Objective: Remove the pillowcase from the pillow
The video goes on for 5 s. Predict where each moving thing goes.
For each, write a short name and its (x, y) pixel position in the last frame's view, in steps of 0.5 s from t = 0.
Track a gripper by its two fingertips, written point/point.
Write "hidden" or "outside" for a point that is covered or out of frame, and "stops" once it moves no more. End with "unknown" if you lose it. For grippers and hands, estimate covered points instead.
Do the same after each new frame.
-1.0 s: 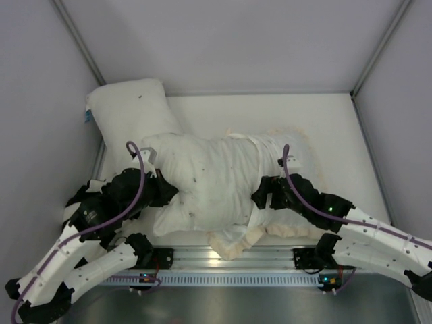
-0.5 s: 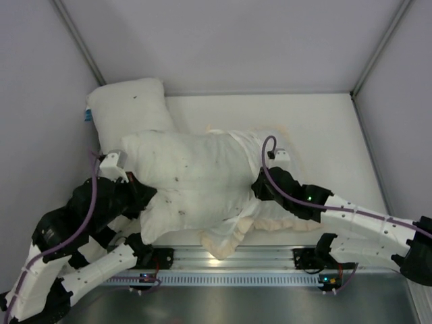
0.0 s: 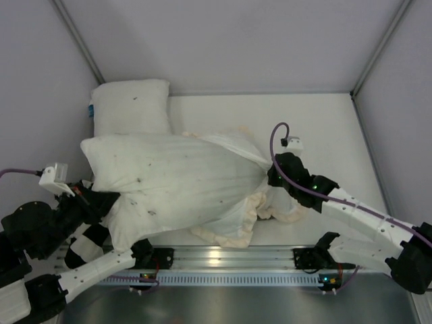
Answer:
white pillow: (175, 184) (177, 186) (178, 185) (177, 184) (170, 180) (167, 178) (168, 178) (158, 184) (149, 195) (138, 201) (134, 202)
white pillowcase with cream ruffles: (246, 189) (250, 190) (249, 190) (245, 188) (237, 180) (234, 177) (234, 176) (233, 180) (253, 185) (273, 184) (289, 170)
robot's left gripper: (115, 192)/(115, 192) (117, 196)/(118, 196) (123, 191)/(124, 191) (122, 190)/(123, 190) (117, 195)/(118, 194) (119, 195)/(120, 195) (121, 195)/(121, 195) (110, 196)/(111, 196) (70, 198)/(70, 198) (56, 199)/(55, 199) (53, 195)/(53, 195)
robot's right gripper: (270, 172)/(271, 172) (254, 175)/(273, 173) (264, 194)/(283, 191) (256, 209)/(277, 210) (246, 175)/(269, 175) (268, 173)/(292, 175) (270, 181)/(287, 183) (278, 178)/(278, 178) (326, 152)/(326, 152) (354, 151)/(355, 152) (371, 119)/(371, 119)

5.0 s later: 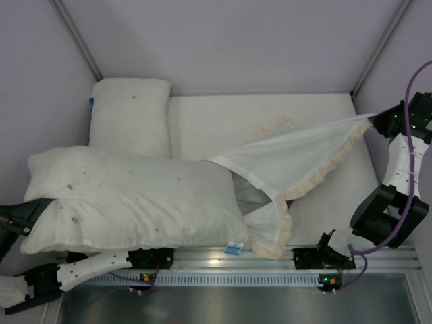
white pillow: (134, 202) (138, 201) (158, 197) (176, 191) (182, 189) (180, 188) (178, 184) (185, 175) (215, 168) (232, 152) (241, 144)
white pillowcase with cream ruffles: (288, 171) (310, 150) (334, 139) (330, 151) (328, 159) (331, 159) (331, 159) (331, 159) (330, 159) (332, 160) (334, 161)
robot's left gripper: (53, 195)/(53, 195) (59, 192)/(59, 191) (78, 190)/(78, 190) (120, 188)/(121, 188) (118, 189)/(118, 189) (117, 186)/(118, 186) (125, 185)/(125, 185) (181, 193)/(181, 194) (234, 211)/(235, 212) (260, 210)/(261, 211) (242, 206)/(256, 209)
robot's right gripper: (371, 119)/(371, 119) (414, 61)/(414, 61) (403, 44)/(403, 44) (315, 151)/(329, 164) (301, 146)/(320, 150) (264, 208)/(274, 207) (247, 218)/(260, 217) (235, 181)/(253, 182) (250, 132)/(269, 138) (277, 141)/(298, 145) (287, 168)/(310, 172)

